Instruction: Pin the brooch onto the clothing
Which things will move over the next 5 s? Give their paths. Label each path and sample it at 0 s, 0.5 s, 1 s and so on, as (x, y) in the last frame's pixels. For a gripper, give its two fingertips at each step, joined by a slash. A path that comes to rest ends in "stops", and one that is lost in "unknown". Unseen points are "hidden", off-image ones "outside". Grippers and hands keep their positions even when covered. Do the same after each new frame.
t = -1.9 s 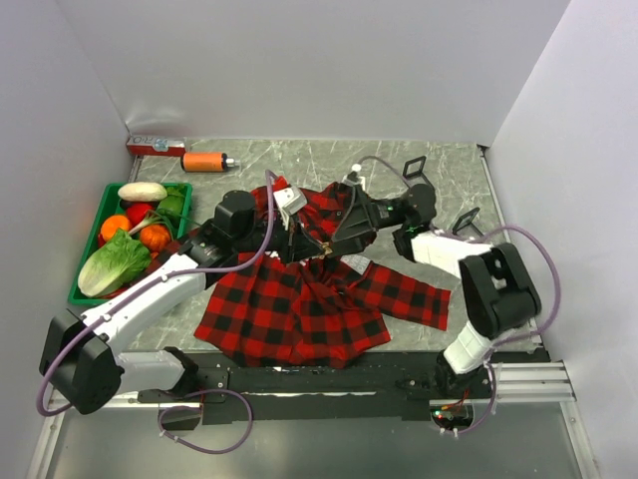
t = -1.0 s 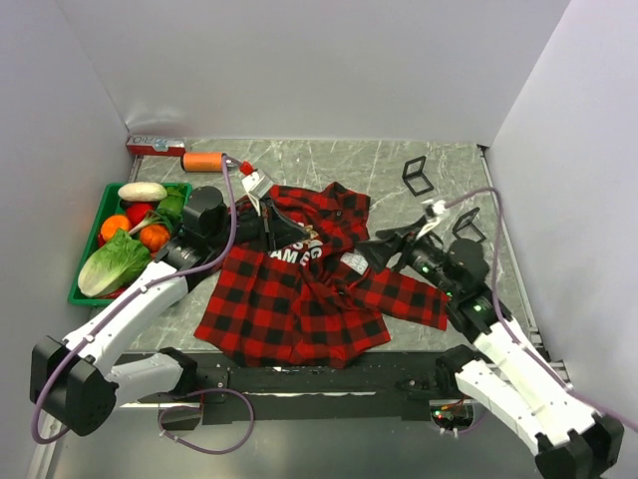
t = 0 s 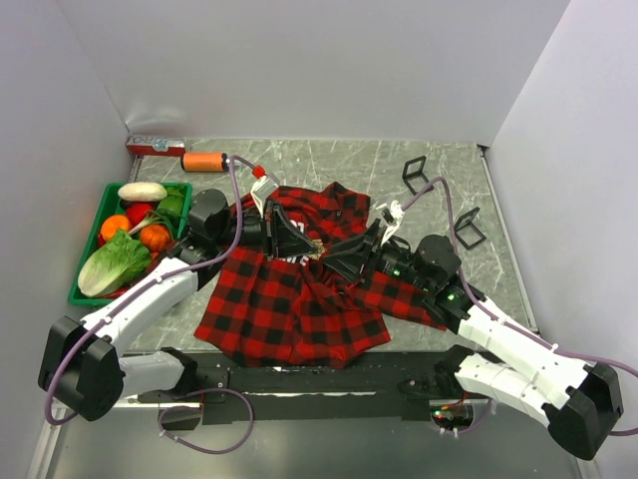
gold brooch: (317, 249) (318, 254) (318, 256) (319, 257) (320, 259) (330, 254) (332, 271) stops
robot's left gripper: (317, 248)/(317, 248) (321, 254)/(321, 254) (320, 255)/(320, 255) (321, 255)/(321, 255) (322, 256)/(322, 259) (320, 249)/(321, 267) (323, 256)/(324, 270) (328, 266)/(329, 271) (331, 272)/(331, 272) (330, 266)/(330, 266) (330, 266)/(330, 266)
robot's right gripper: (322, 256)/(328, 247) (323, 251)/(327, 246) (323, 253)/(323, 253) (325, 257)/(325, 257) (326, 258)/(326, 258) (339, 251)/(339, 251) (340, 267)/(340, 267) (338, 271)/(338, 271) (339, 272)/(339, 272) (337, 278)/(341, 267) (333, 269)/(334, 265)

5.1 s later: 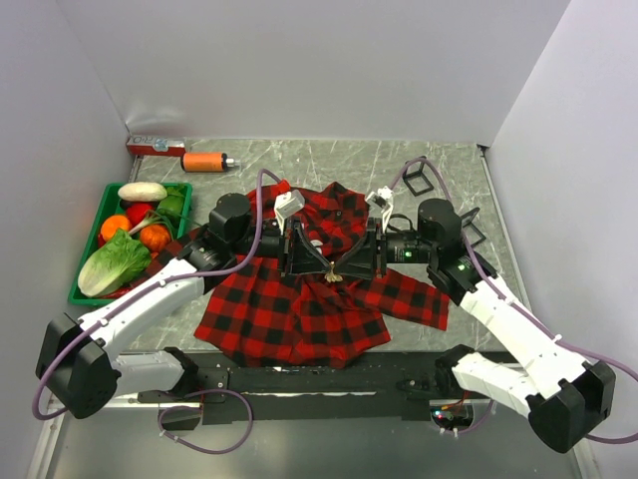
gold brooch: (333, 273) (332, 276) (331, 278) (331, 269) (313, 242) (303, 224) (293, 213) (287, 214) (296, 221) (311, 232) (312, 230)
red and black plaid shirt: (303, 281) (303, 281) (303, 281) (303, 281) (303, 281) (303, 281) (303, 279) (305, 268) (309, 259) stops
robot's left gripper: (330, 267)/(330, 267) (330, 268)/(330, 268) (328, 273)/(328, 273) (330, 268)/(330, 268) (306, 240)/(306, 240) (286, 211)/(286, 211) (288, 212)/(289, 212) (282, 213)/(283, 213) (284, 213)/(284, 213) (308, 231)/(308, 231) (309, 231)/(309, 231)
robot's right gripper: (332, 269)/(333, 266) (331, 269)/(331, 269) (329, 273)/(329, 273) (335, 282)/(342, 266) (350, 250)/(370, 244) (354, 210)/(372, 210) (349, 215)/(357, 214) (343, 179)/(343, 179) (337, 164)/(353, 167) (355, 214)/(376, 213) (360, 238)/(382, 237)

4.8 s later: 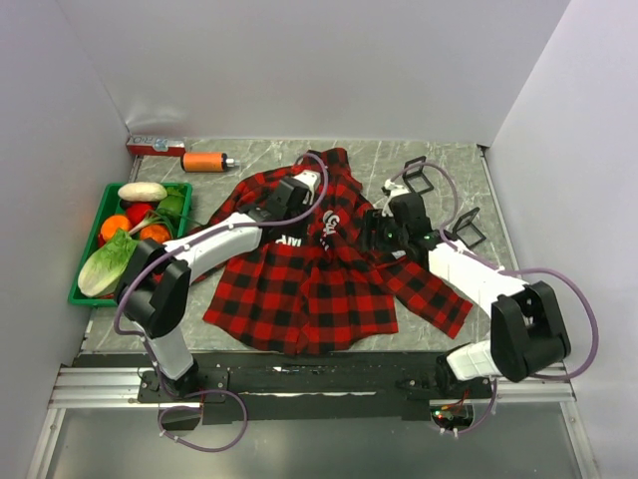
gold brooch: (309, 231) (317, 230) (326, 226) (327, 229) (323, 230) (322, 232) (322, 235) (323, 237) (322, 240) (323, 243) (323, 245)
robot's left gripper: (304, 228)/(304, 228) (313, 228)/(313, 228) (321, 223)/(321, 223) (318, 228)/(318, 228) (315, 229)/(315, 229) (315, 231)/(315, 230) (316, 233)/(316, 233) (317, 235)/(317, 235) (316, 239)/(316, 239) (317, 241)/(317, 241) (317, 245)/(317, 245)
robot's right gripper: (357, 241)/(379, 240) (365, 245)/(386, 245) (361, 245)/(378, 245) (360, 247)/(376, 248) (360, 247)/(375, 247) (360, 246)/(375, 247) (361, 246)/(375, 247) (357, 249)/(372, 249) (342, 255)/(356, 253) (339, 251)/(351, 249) (341, 254)/(346, 253)

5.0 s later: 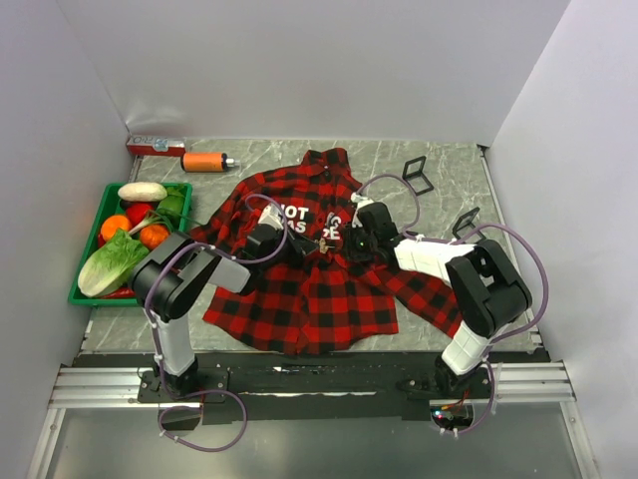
robot's right gripper: (341, 254)/(345, 253) (340, 254)/(341, 254) (339, 253)/(339, 253) (339, 252)/(339, 252) (337, 256)/(348, 254) (360, 241)/(377, 241) (359, 255)/(368, 255) (349, 248)/(355, 248) (344, 250)/(347, 250) (340, 249)/(343, 249) (335, 250)/(337, 250)

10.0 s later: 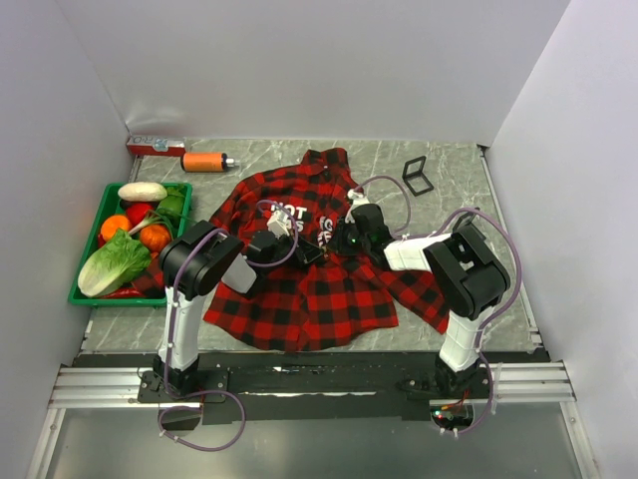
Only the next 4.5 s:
robot's right gripper: (326, 246)/(330, 246) (326, 246)/(330, 246) (334, 258)/(346, 258) (342, 262)/(354, 263) (337, 259)/(345, 260) stops

